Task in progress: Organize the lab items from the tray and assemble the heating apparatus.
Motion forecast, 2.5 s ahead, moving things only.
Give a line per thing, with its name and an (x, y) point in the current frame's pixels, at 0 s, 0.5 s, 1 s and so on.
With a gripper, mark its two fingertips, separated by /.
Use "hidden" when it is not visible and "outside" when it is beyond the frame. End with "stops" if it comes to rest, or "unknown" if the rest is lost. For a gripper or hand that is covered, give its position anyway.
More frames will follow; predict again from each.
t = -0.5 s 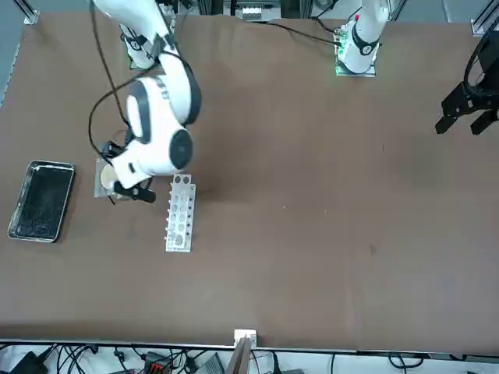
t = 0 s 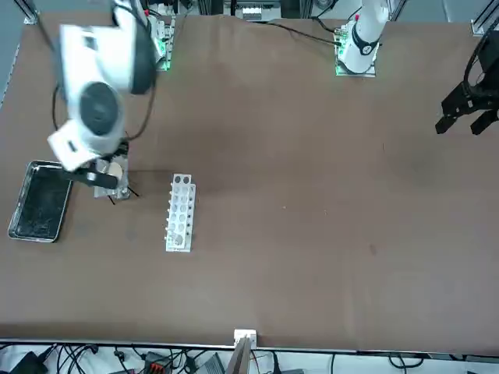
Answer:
left gripper: (116, 185)/(94, 183) (92, 166)/(66, 164) (69, 148)/(39, 146) (67, 133)/(36, 132) (65, 117)/(33, 118) (63, 102)/(30, 104)

